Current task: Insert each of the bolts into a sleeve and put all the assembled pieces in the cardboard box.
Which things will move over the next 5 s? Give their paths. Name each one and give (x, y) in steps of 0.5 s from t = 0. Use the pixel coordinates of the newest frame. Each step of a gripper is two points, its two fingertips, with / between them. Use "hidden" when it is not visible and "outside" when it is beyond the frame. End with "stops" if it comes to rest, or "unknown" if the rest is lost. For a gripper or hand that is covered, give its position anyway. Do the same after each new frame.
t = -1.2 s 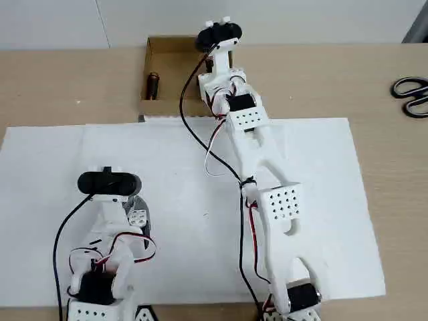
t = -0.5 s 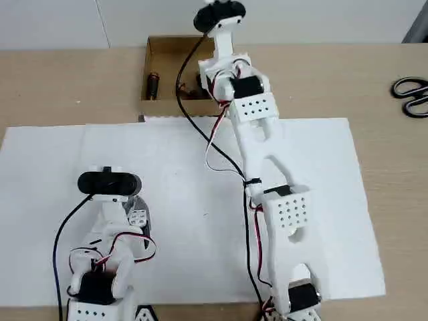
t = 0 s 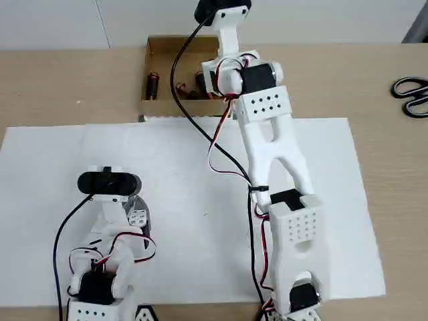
right gripper: (214, 72)/(227, 69) (225, 75)/(237, 72) (238, 90)/(250, 87) (253, 150)/(266, 146) (257, 190)/(269, 186) (255, 201)/(265, 197) (253, 204)/(262, 200) stops

